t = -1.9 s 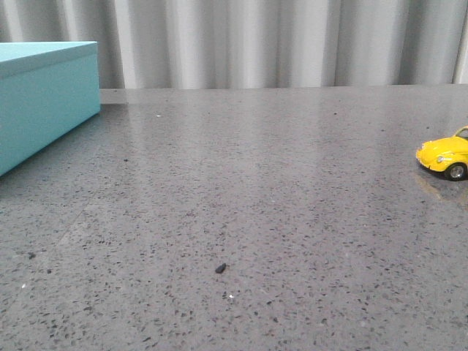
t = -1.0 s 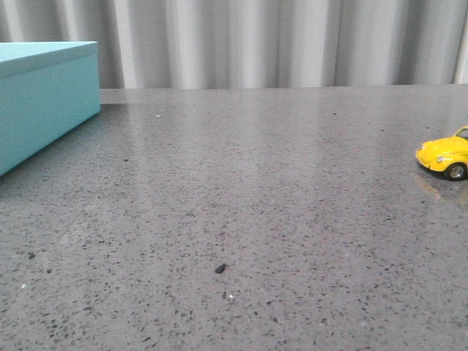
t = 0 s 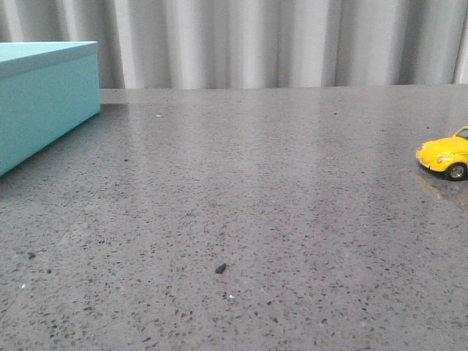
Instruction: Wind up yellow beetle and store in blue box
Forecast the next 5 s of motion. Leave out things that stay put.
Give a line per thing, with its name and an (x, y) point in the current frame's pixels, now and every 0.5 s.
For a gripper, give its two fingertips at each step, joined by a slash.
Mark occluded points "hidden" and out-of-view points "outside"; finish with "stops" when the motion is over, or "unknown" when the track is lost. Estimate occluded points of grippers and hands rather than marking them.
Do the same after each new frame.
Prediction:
robot's right gripper: outside outside outside outside outside outside outside outside (452, 106)/(452, 106) (445, 124)/(445, 124) (441, 124)/(441, 124)

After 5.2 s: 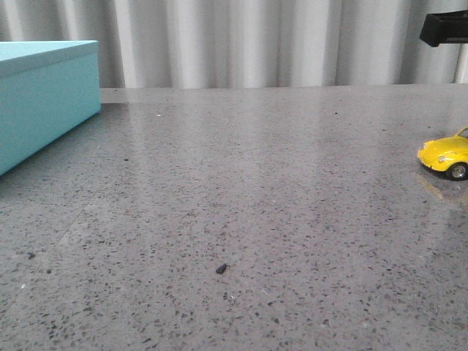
yellow toy beetle car: (449, 154) (445, 154) (458, 154) hidden hidden (84, 161) (76, 162) (69, 162) stops
robot's left gripper: outside outside outside outside outside outside outside outside outside (56, 60)/(49, 86) (77, 111)/(69, 140)
robot's right gripper: (441, 124)/(441, 124) (439, 128)/(439, 128) outside outside outside outside outside outside outside outside outside

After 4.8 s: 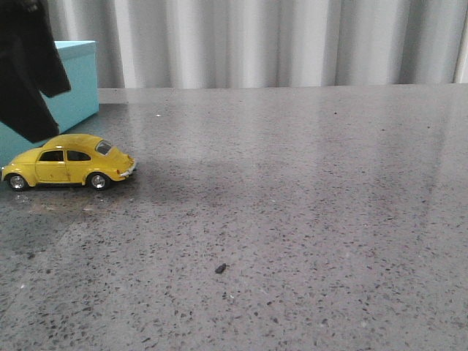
yellow toy beetle car: (69, 162) (69, 162) (69, 162) (69, 162) (72, 161) (109, 37) hidden hidden hidden hidden hidden
robot's left gripper: (74, 97)/(66, 125) (87, 120)/(81, 149) (92, 119)/(86, 148) (93, 146)/(86, 175) (92, 149)/(87, 169) (123, 39)/(123, 52) outside outside outside outside outside

